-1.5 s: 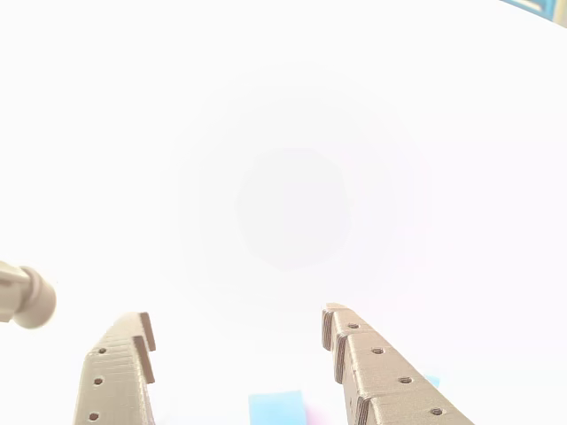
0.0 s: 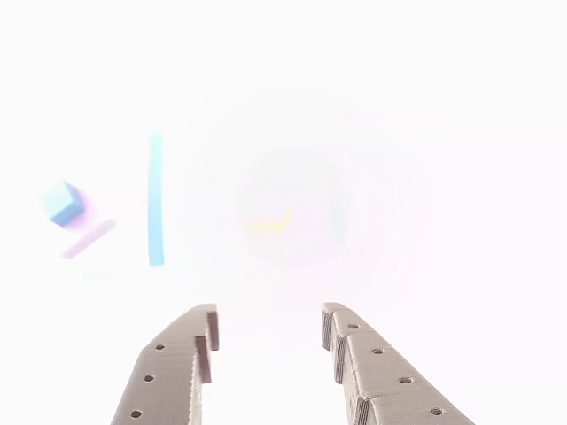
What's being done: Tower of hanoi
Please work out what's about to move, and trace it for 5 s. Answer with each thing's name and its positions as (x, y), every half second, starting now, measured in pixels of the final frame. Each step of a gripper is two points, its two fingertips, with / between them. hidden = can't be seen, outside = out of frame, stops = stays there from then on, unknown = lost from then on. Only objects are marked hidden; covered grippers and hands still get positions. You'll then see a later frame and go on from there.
green block: (264, 202) (239, 255) (213, 308) (188, 361) (191, 350) (203, 338) (216, 341) (237, 347) (245, 352) (253, 355) (257, 358)
orange block: (265, 206) (240, 262) (215, 317) (190, 373) (195, 370) (208, 366) (223, 374) (244, 382) (249, 386) (255, 390) (258, 394)
robot gripper: (214, 307)/(325, 306) (147, 318)/(325, 306) (80, 328)/(325, 305) (13, 339)/(325, 305) (27, 334)/(324, 305) (32, 331)/(324, 305) (36, 328)/(324, 305) (41, 326)/(324, 305) (65, 321)/(324, 305) (107, 314)/(325, 305) (153, 309)/(325, 305)

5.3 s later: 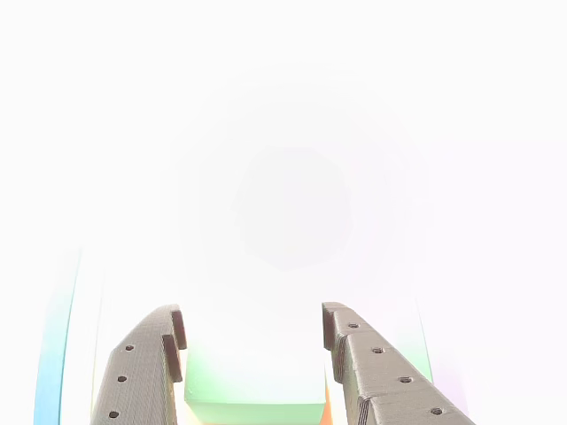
orange block: (258, 399) (258, 399) (259, 399) (270, 420) hidden hidden hidden (20, 421) hidden hidden hidden
robot gripper: (176, 307)/(325, 305) (182, 307)/(326, 305) (189, 307)/(326, 305) (189, 307)/(326, 305) (189, 307)/(326, 305) (189, 307)/(326, 305) (189, 307)/(326, 305) (189, 307)/(326, 305) (189, 307)/(326, 305) (189, 307)/(326, 305) (178, 308)/(325, 305)

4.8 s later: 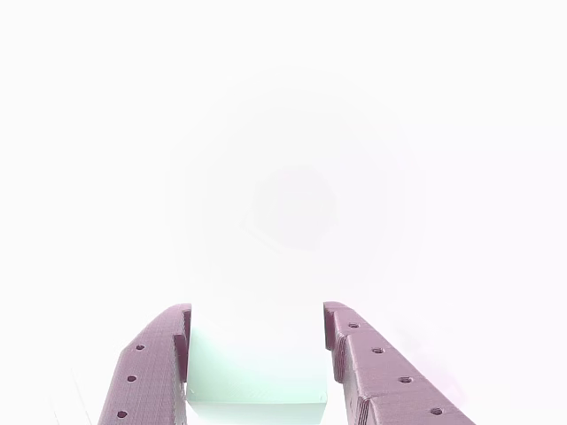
green block: (257, 365) (257, 367) (258, 370) (299, 397) (390, 363) (448, 358) (507, 352) (565, 347) hidden hidden hidden
small blue cube: hidden hidden hidden hidden (0, 341) (61, 302) (123, 263) (184, 224) (153, 251) (164, 260) (187, 265)
orange block: hidden hidden hidden hidden (184, 336) (253, 334) (321, 331) (390, 328) (447, 373) (492, 389) (533, 398)
robot gripper: (189, 307)/(326, 305) (163, 309)/(325, 305) (136, 310)/(323, 305) (125, 312)/(325, 305) (248, 308)/(324, 306) (234, 308)/(324, 306) (221, 307)/(324, 306) (207, 306)/(324, 305) (99, 316)/(324, 305) (77, 318)/(323, 305) (78, 319)/(323, 305)

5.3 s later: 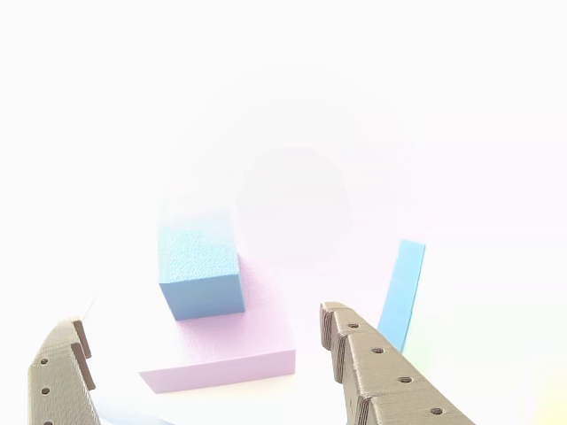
small blue cube: (200, 267) (225, 315) (250, 329) (260, 338) (265, 348) (271, 358) (273, 360) stops
robot gripper: (78, 320)/(323, 305) (78, 321)/(323, 305) (78, 321)/(323, 305) (78, 321)/(323, 305) (78, 321)/(323, 305) (78, 321)/(323, 305) (158, 313)/(324, 305) (222, 306)/(324, 305) (224, 307)/(325, 305) stops

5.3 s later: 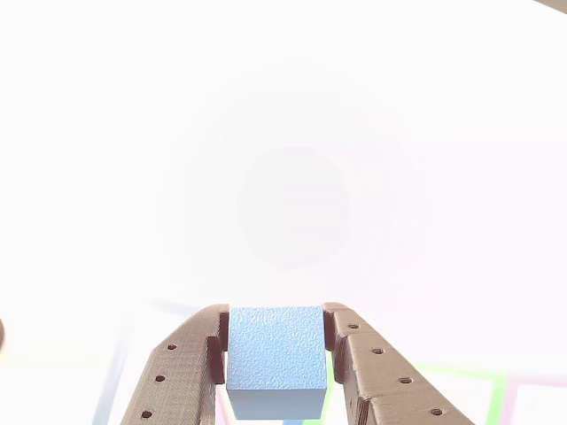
green block: hidden (415, 368) (356, 355) (287, 340) (261, 363) (257, 390) (258, 408) (271, 398) (271, 390) (270, 395) (319, 374)
small blue cube: (276, 361) (276, 361) (276, 361) (276, 361) (276, 361) (276, 361) (276, 361) (276, 361) (276, 366) (277, 381) (327, 368)
orange block: hidden (247, 398) (195, 389) (115, 398) (47, 417) hidden hidden hidden hidden hidden hidden
robot gripper: (227, 307)/(325, 305) (227, 307)/(325, 305) (227, 307)/(325, 305) (227, 306)/(325, 305) (227, 306)/(325, 305) (227, 306)/(325, 305) (227, 306)/(325, 305) (227, 306)/(325, 305) (201, 306)/(324, 305) (148, 307)/(323, 305) (186, 307)/(323, 305)

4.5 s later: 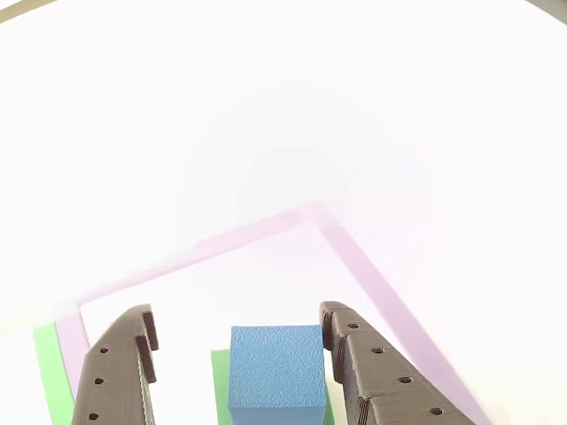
green block: (270, 395) (319, 374) (366, 307) (397, 231) (437, 229) (479, 259) (508, 280) (523, 251) (549, 242) (559, 269) (565, 287)
small blue cube: (277, 381) (327, 368) (372, 304) (402, 227) (446, 224) (494, 248) (529, 259) (544, 224) (562, 205) hidden hidden
orange block: hidden hidden (165, 351) (213, 262) (235, 253) (229, 287) (204, 320) (179, 297) (179, 285) (201, 309) (229, 314)
robot gripper: (148, 307)/(323, 305) (186, 307)/(323, 305) (225, 306)/(323, 305) (228, 306)/(323, 305) (121, 315)/(323, 305) (38, 326)/(323, 305) (13, 333)/(323, 305) (15, 333)/(323, 305) (27, 329)/(323, 305) (61, 320)/(323, 305) (119, 311)/(327, 305)

